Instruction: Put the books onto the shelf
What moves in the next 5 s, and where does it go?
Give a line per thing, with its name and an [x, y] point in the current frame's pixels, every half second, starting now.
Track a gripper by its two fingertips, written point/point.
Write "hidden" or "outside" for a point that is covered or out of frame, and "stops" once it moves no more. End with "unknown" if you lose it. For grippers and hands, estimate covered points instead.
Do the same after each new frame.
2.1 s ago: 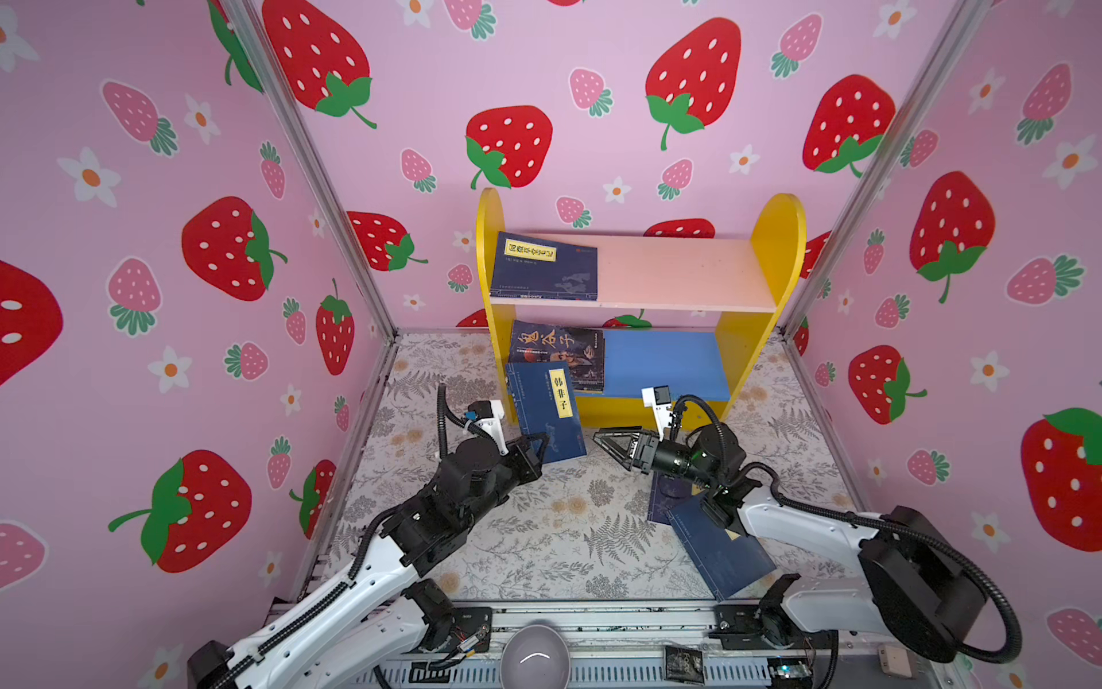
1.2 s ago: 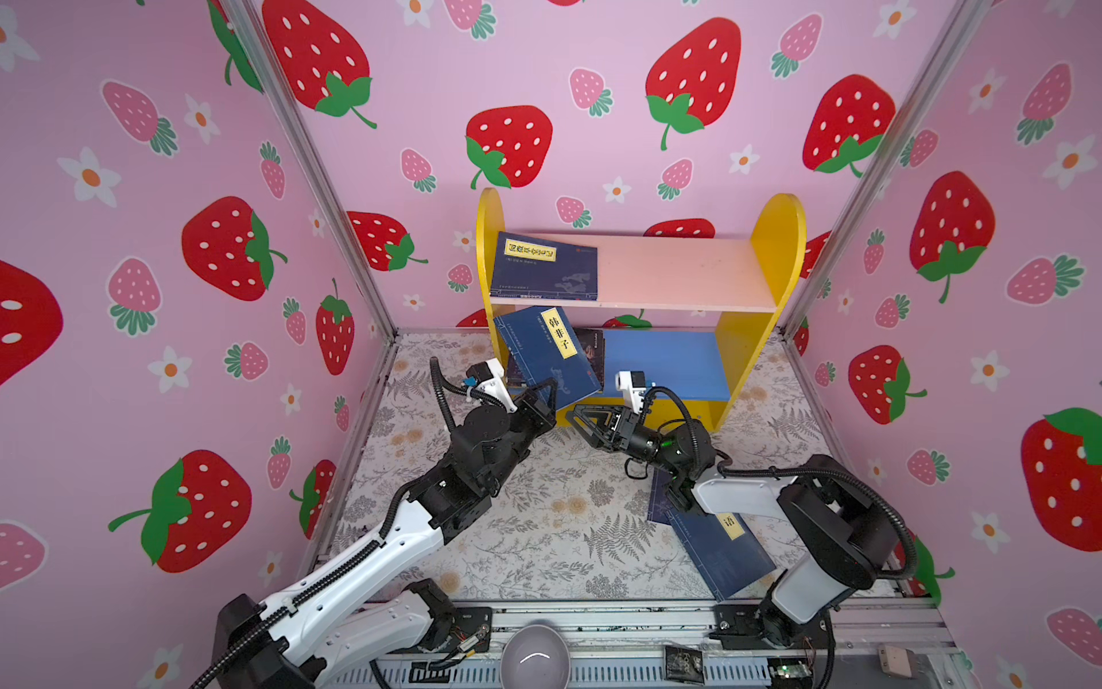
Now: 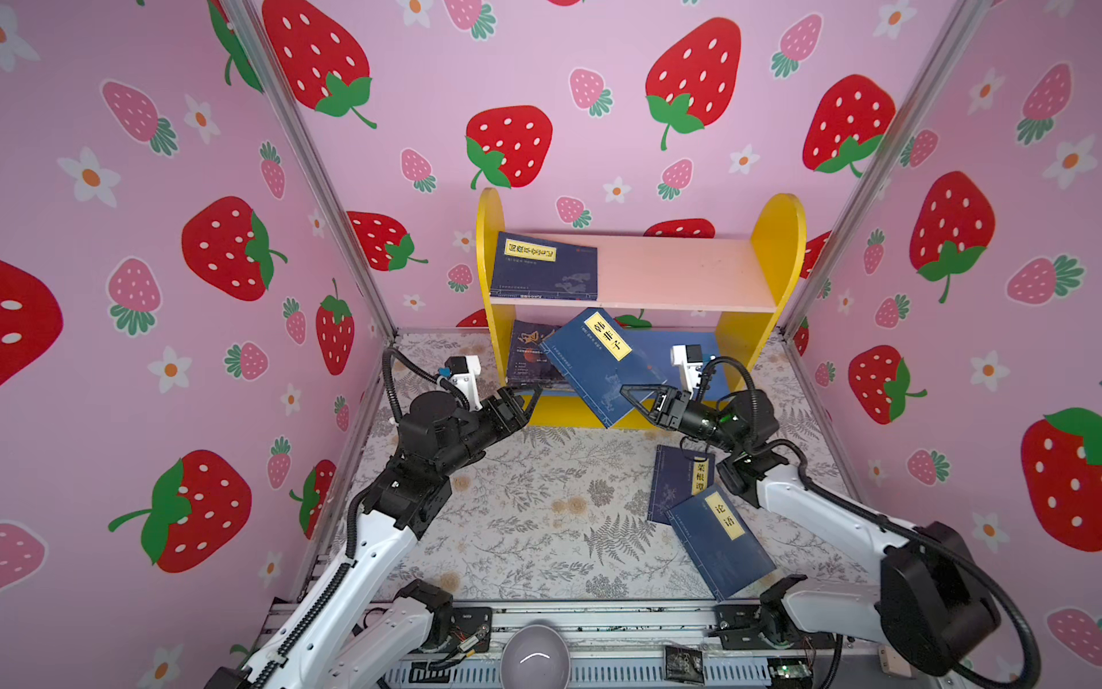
blue book with yellow label: [601, 367] [610, 384] [615, 394] [609, 369] [582, 268] [561, 246] [557, 246] [554, 245] [550, 246] [548, 256] [545, 264]
robot's left gripper: [524, 399]/[541, 388] [556, 403]/[570, 401] [561, 393]/[574, 391] [566, 379]/[567, 379] [535, 244]/[537, 243] [524, 245]/[526, 243] [519, 237]/[520, 235] [518, 243]/[520, 241] [516, 242]/[518, 240] [510, 240]/[522, 228] [420, 249]/[437, 227]
robot's right gripper: [622, 389]/[622, 390] [634, 406]/[634, 406] [642, 407]/[641, 408] [641, 394]/[640, 395] [665, 294]/[679, 291] [632, 277]/[659, 271] [597, 268]/[628, 259] [590, 253]/[623, 244] [582, 263]/[614, 253] stops

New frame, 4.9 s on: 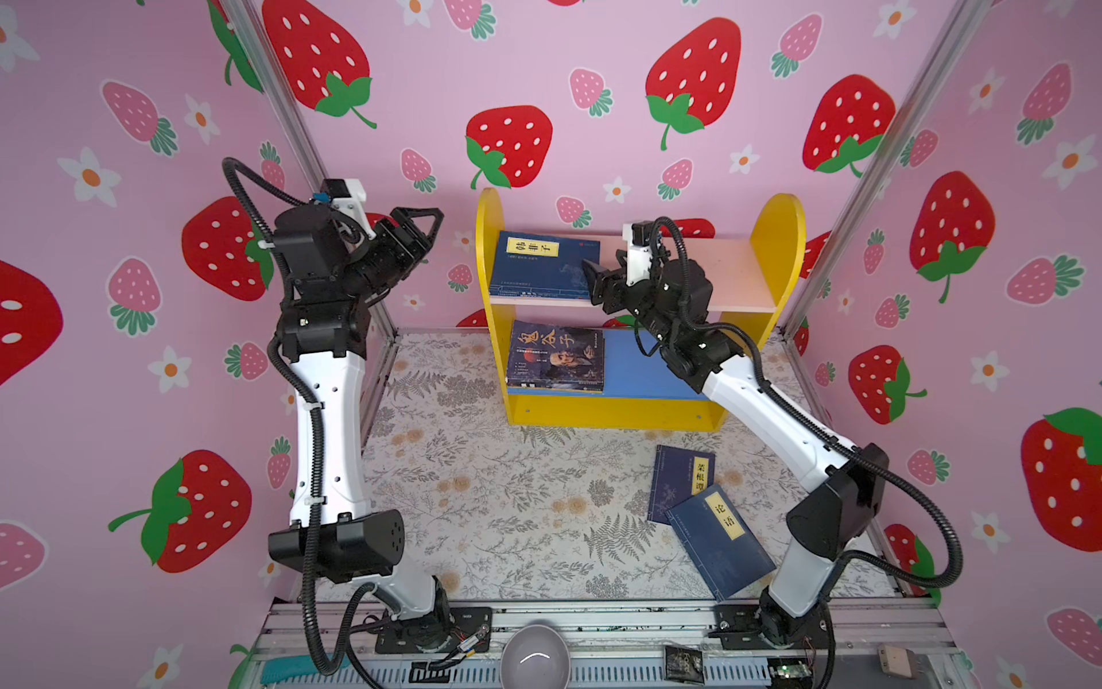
large blue book with yellow label: [721, 541] [721, 541] [721, 541] [721, 541] [722, 541] [723, 541] [715, 532] [662, 471] [556, 350] [530, 267] [545, 260]
robot's left gripper: [427, 236]/[443, 215] [451, 306]/[472, 293] [451, 349]/[474, 337] [574, 481]/[606, 482] [638, 530]/[673, 531] [690, 546]/[720, 540] [705, 533]/[708, 533] [657, 465]/[660, 466] [549, 337]/[552, 338] [523, 271]/[527, 271] [534, 268]/[537, 268]
robot's right gripper: [584, 263]/[615, 255] [575, 263]/[608, 252] [620, 262]/[665, 241] [682, 435]/[726, 434] [711, 475]/[753, 489] [711, 500]/[729, 510] [708, 495]/[725, 506] [710, 396]/[741, 405] [660, 349]/[673, 338] [581, 333]/[580, 317] [567, 321]/[565, 320]

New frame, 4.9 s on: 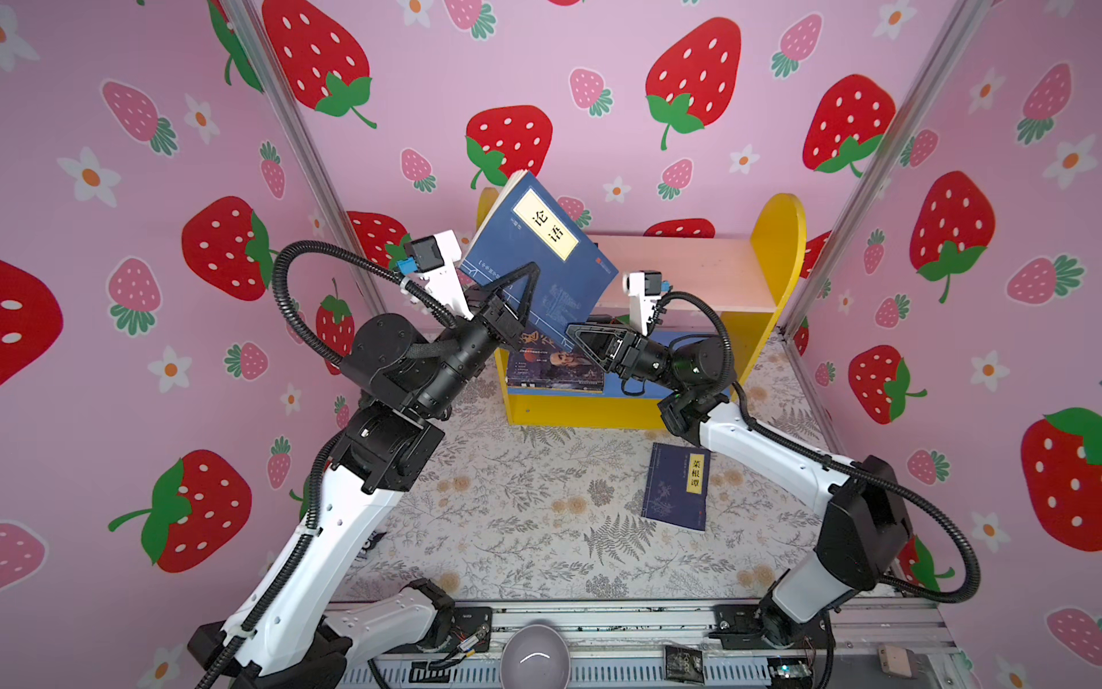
large blue book with yellow label: [537, 260] [577, 258] [598, 261] [590, 263] [581, 250] [564, 233] [553, 231] [551, 237] [552, 241] [550, 242] [546, 248]
robot's left gripper: [534, 268]/[537, 268] [506, 271]/[538, 270] [498, 295]/[520, 297] [519, 282]/[530, 284] [528, 258]/[529, 258] [515, 226]/[516, 224] [515, 238]/[516, 236] [515, 246]/[517, 243] [515, 251]/[517, 249] stops
robot's right gripper: [567, 327]/[560, 320] [580, 321]/[579, 320] [629, 318]/[628, 317] [616, 312]/[616, 311] [607, 299]/[606, 299] [631, 267]/[643, 265] [615, 234]/[644, 225] [579, 248]/[608, 235] [578, 250]/[608, 236] [576, 251]/[607, 237] [569, 257]/[600, 242]

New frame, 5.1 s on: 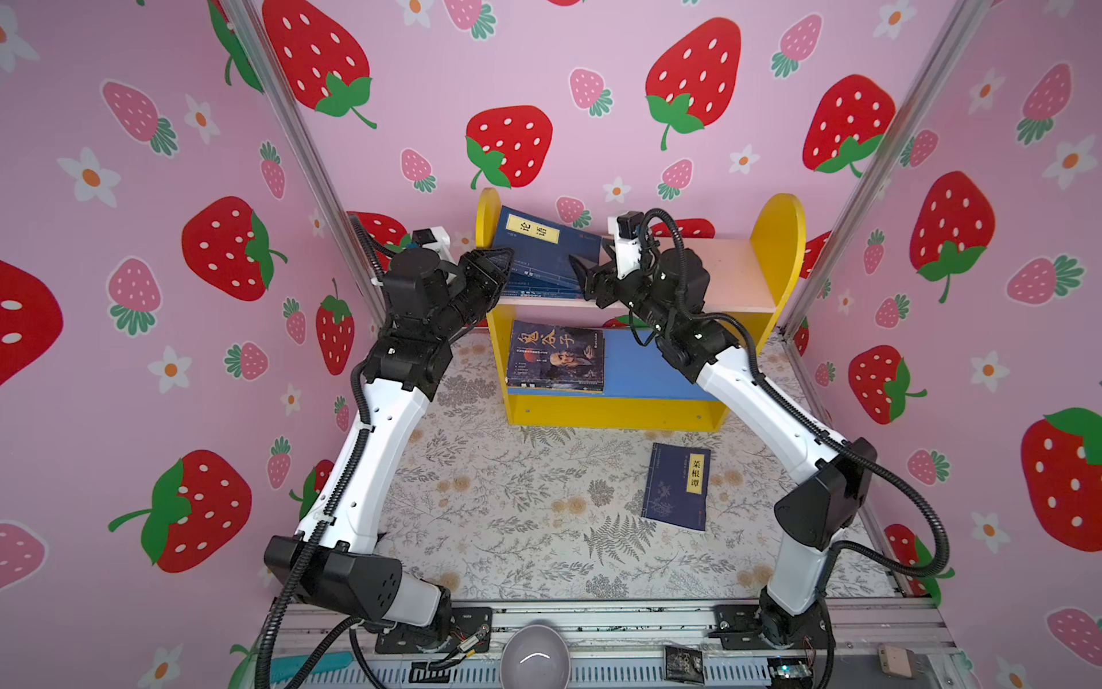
dark navy book with yellow label: [677, 486] [677, 486] [677, 486] [677, 486] [677, 486] [677, 486] [678, 483] [676, 478] [667, 481] [644, 465] [565, 413]
robot's left gripper: [508, 264]/[514, 251] [438, 289]/[447, 266] [432, 310]/[443, 288] [479, 344]/[501, 329] [592, 470]/[627, 470] [626, 480]/[661, 480] [655, 473]/[685, 467] [667, 463]/[684, 450] [659, 467]/[664, 465] [636, 447]/[639, 447] [547, 399]/[549, 398]
robot's right gripper: [570, 258]/[600, 243] [570, 266]/[600, 251] [576, 258]/[612, 238] [613, 327]/[652, 309] [669, 430]/[704, 434] [691, 474]/[714, 480] [699, 474]/[707, 476] [685, 466]/[691, 468] [675, 467]/[680, 469] [666, 411]/[692, 419] [633, 416]/[645, 415]

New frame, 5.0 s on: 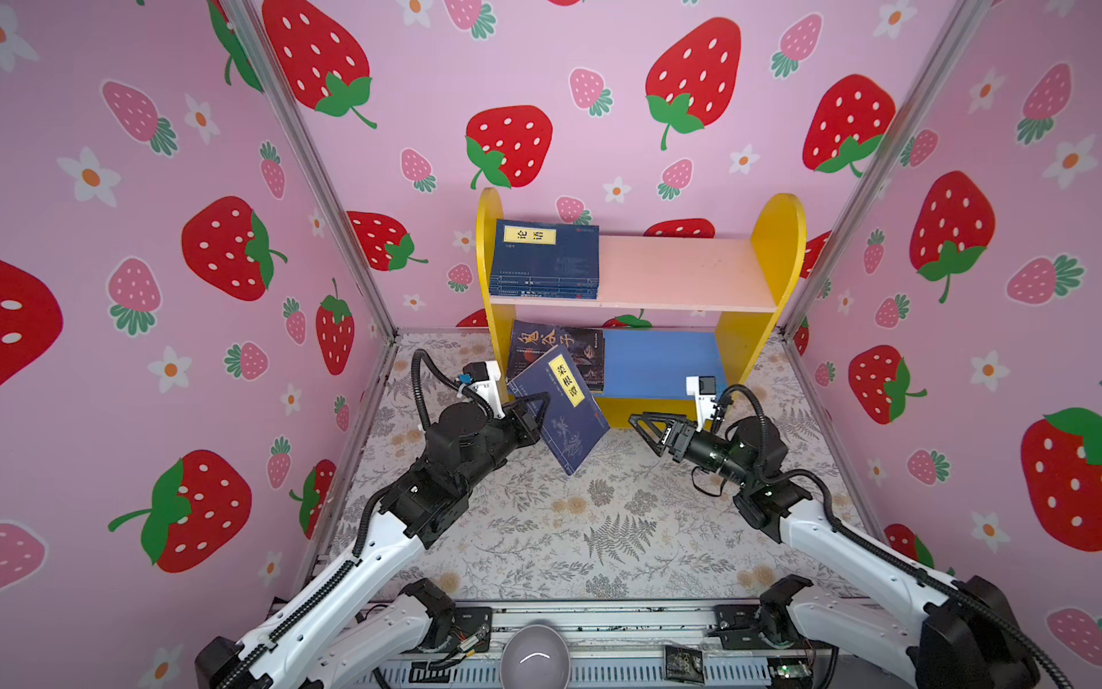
dark navy book with yellow label: [560, 410] [565, 386] [573, 379] [595, 371] [592, 328] [580, 272] [567, 216] [551, 218] [549, 223] stops
robot's left gripper: [546, 397]/[548, 396] [549, 378]/[551, 376] [558, 372]/[559, 371] [525, 377]/[545, 363] [556, 382]/[561, 379] [544, 312]/[545, 311] [534, 221]/[536, 219] [523, 224]/[525, 222] [521, 232]/[523, 229] stops
robot's right gripper: [630, 419]/[640, 417] [600, 426]/[604, 428] [591, 407]/[590, 408] [606, 394]/[606, 394] [614, 403]/[614, 403] [626, 329]/[625, 318] [636, 252]/[662, 244] [613, 238]/[643, 232] [590, 237]/[621, 232] [583, 227]/[617, 217] [571, 242]/[605, 232]

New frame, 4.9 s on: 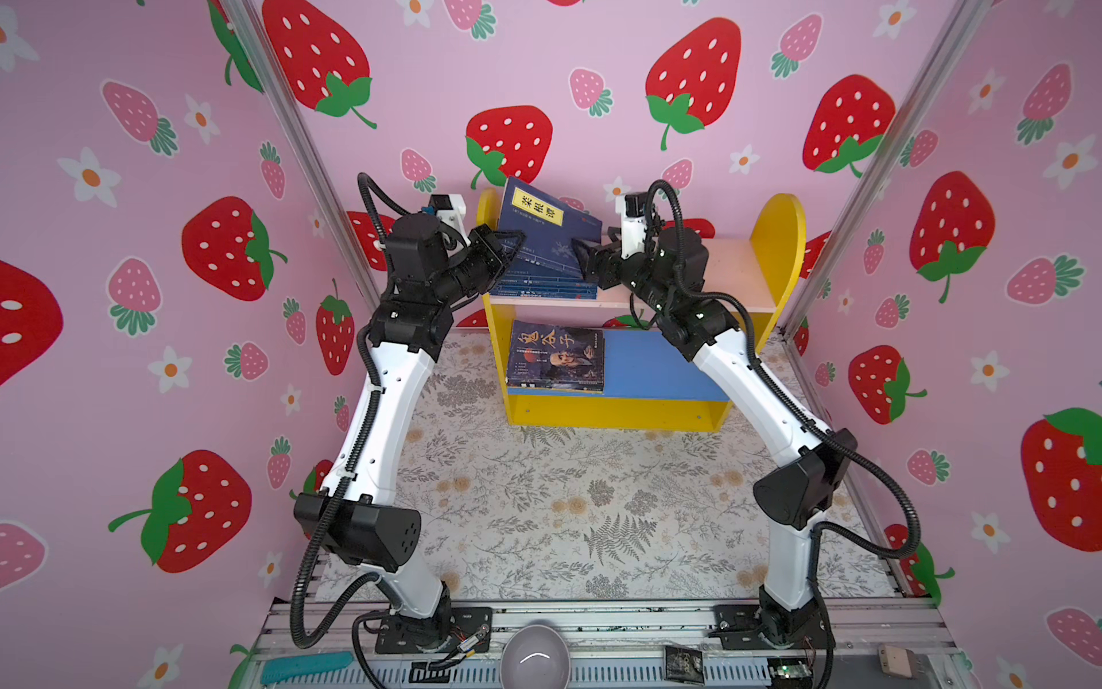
robot's left gripper: [523, 238]/[525, 235] [501, 245]/[517, 224] [461, 234]/[478, 211] [456, 260]/[474, 238] [442, 302]/[464, 283] [439, 301]/[463, 284] [442, 306]/[466, 290] stops
robot's right gripper: [572, 241]/[606, 231] [573, 245]/[607, 236] [565, 254]/[599, 244] [565, 259]/[601, 246] [598, 250]/[643, 231] [582, 258]/[616, 255] [578, 259]/[605, 264] [574, 262]/[596, 267] stops

